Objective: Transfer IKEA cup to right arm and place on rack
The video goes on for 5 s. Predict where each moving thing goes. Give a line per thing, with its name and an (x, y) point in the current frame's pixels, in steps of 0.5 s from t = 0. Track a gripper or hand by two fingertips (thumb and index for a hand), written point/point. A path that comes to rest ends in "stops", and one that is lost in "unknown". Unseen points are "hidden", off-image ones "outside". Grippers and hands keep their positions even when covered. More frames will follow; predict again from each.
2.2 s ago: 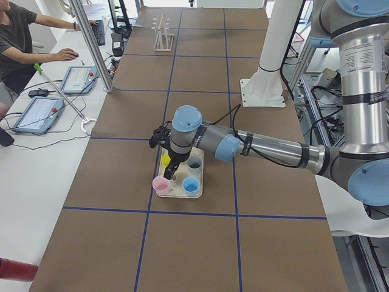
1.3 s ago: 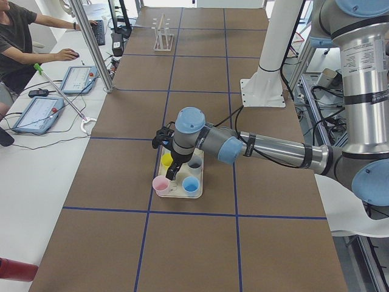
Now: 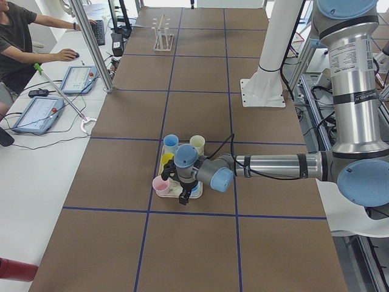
light blue cup: (191, 186) (193, 186) (195, 186) (196, 186) hidden hidden hidden hidden hidden (176, 40) (179, 37)
hand on the left: (72, 52)/(78, 54) (62, 58)/(66, 61) (51, 64)/(54, 67) (41, 68)/(44, 72) (42, 62)/(45, 65) (42, 55)/(46, 59) (43, 50)/(47, 54) stops
hand on the right: (91, 26)/(97, 23) (74, 37)/(79, 36) (57, 49)/(62, 48) (42, 59)/(47, 59) (41, 57)/(46, 58) (41, 54)/(45, 56) (40, 52)/(43, 56) (39, 55)/(42, 59) (38, 58)/(40, 62) stops
robot's left gripper: (186, 201)/(194, 184) (188, 202)/(196, 186) (189, 198)/(192, 193) (192, 191)/(192, 190) (178, 172)/(179, 171) (169, 122)/(169, 122) (171, 84)/(171, 83) (174, 59)/(174, 58) (177, 52)/(177, 52) (179, 48)/(179, 48) (181, 43)/(181, 42)
robot's right gripper: (193, 10)/(192, 6) (194, 10)/(192, 6) (194, 10)/(193, 7) (194, 11)/(193, 7) (191, 13)/(190, 10) (189, 25)/(190, 24) (185, 38)/(189, 41) (182, 30)/(188, 38) (182, 26)/(189, 37) stops

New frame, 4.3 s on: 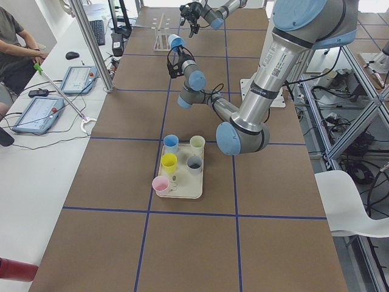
light blue cup: (176, 42) (178, 38) (180, 35) (183, 34) (185, 33) (185, 32) (184, 30) (179, 30) (177, 27) (175, 23) (174, 20)
hand on the right: (38, 60)/(40, 64) (37, 59)/(40, 64) (38, 58)/(40, 63) (40, 55)/(44, 59) stops
robot's left gripper: (178, 49)/(178, 49) (181, 44)/(180, 44) (182, 42)/(182, 41) (185, 41)/(185, 40) (187, 39)/(186, 38) (187, 39)/(186, 38) (187, 46)/(184, 35) (184, 49)/(182, 38) (183, 52)/(181, 41) stops
robot's right gripper: (183, 27)/(191, 38) (181, 27)/(190, 39) (180, 27)/(188, 39) (178, 27)/(187, 39) (179, 28)/(187, 40) (180, 30)/(187, 40) (180, 28)/(186, 37) (174, 25)/(178, 33) (173, 20)/(174, 22) (174, 15)/(175, 14) (172, 18)/(172, 15)

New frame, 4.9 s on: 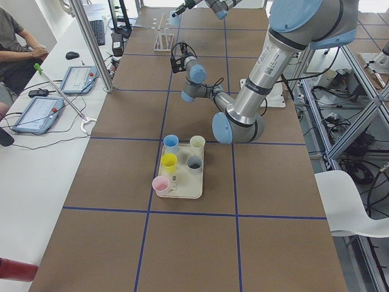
light blue cup: (174, 19) (173, 22) (171, 24) (170, 24) (170, 25) (169, 25) (169, 28) (169, 30) (168, 31) stops
robot's left gripper: (183, 55)/(181, 44) (182, 56)/(181, 45) (182, 56)/(180, 45) (182, 57)/(180, 45) (182, 57)/(180, 46) (182, 58)/(180, 46) (183, 58)/(181, 46) (183, 58)/(181, 47) (179, 60)/(178, 48) (164, 80)/(165, 68) (136, 109)/(142, 98)
robot's right gripper: (173, 17)/(173, 15) (171, 20)/(171, 17) (170, 23)/(171, 20) (170, 22)/(171, 19) (169, 21)/(170, 18) (168, 23)/(168, 21) (168, 25)/(169, 22) (168, 27)/(169, 24) (169, 28)/(170, 24) (172, 28)/(172, 26) (175, 27)/(176, 28)

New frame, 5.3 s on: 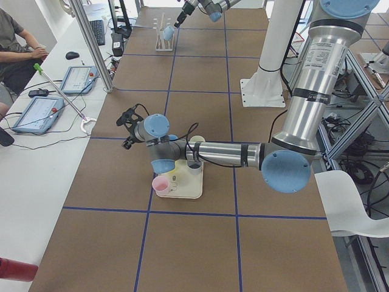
pink cup: (161, 185) (161, 185) (161, 185) (161, 185) (158, 184) (156, 184) (152, 176) (146, 144) (159, 109) (172, 75) (183, 47)
robot's left gripper: (126, 142)/(135, 132) (134, 182)/(143, 172) (147, 194)/(153, 184) (156, 195)/(162, 184) (159, 195)/(164, 186) (160, 193)/(160, 192) (148, 181)/(148, 180) (143, 148)/(144, 147) (162, 101)/(162, 100) (177, 66)/(177, 65) (185, 54)/(185, 53)
robot's right gripper: (176, 28)/(177, 28) (177, 28)/(178, 29) (178, 28)/(180, 30) (179, 28)/(180, 31) (179, 28)/(180, 31) (179, 28)/(180, 31) (178, 28)/(180, 31) (178, 29)/(180, 32) (176, 27)/(179, 32) (178, 23)/(183, 31) (182, 22)/(189, 34)

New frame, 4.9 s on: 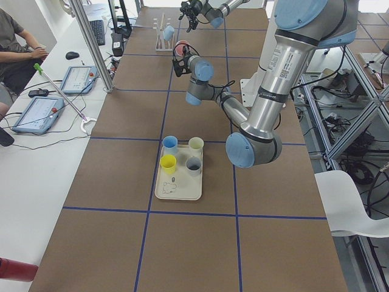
pink cup: (182, 48) (186, 43) (189, 39) (190, 38) (192, 37) (192, 35) (192, 33) (190, 31) (184, 22) (179, 19) (174, 17)
robot's left gripper: (184, 55)/(184, 55) (188, 50)/(188, 50) (191, 45)/(191, 44) (192, 42)/(192, 42) (194, 43)/(194, 43) (195, 43)/(194, 42) (195, 46)/(193, 38) (190, 51)/(187, 38) (180, 61)/(179, 47) (177, 66)/(177, 53) (177, 67)/(177, 54)
robot's right gripper: (181, 21)/(188, 33) (185, 26)/(192, 38) (186, 28)/(194, 41) (187, 29)/(195, 42) (187, 29)/(194, 42) (187, 31)/(193, 41) (187, 31)/(192, 40) (185, 26)/(188, 34) (182, 17)/(183, 20) (180, 10)/(180, 9) (174, 12)/(174, 10)

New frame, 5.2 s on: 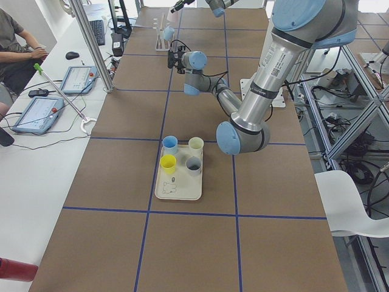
pink cup: (172, 16) (170, 18) (168, 19) (168, 22) (167, 25) (167, 27) stops
robot's left gripper: (177, 67)/(177, 54) (177, 67)/(177, 54) (177, 66)/(177, 53) (177, 66)/(177, 53) (177, 66)/(177, 53) (176, 66)/(177, 53) (166, 78)/(169, 66) (165, 117)/(172, 107) (170, 151)/(178, 141) (174, 169)/(180, 158) (179, 176)/(185, 164)
robot's right gripper: (171, 13)/(172, 10) (169, 15)/(170, 12) (168, 17)/(169, 14) (167, 19)/(168, 16) (166, 22)/(167, 19) (164, 23)/(165, 19) (169, 19)/(169, 16) (175, 16)/(176, 16) (177, 16)/(178, 18) stops

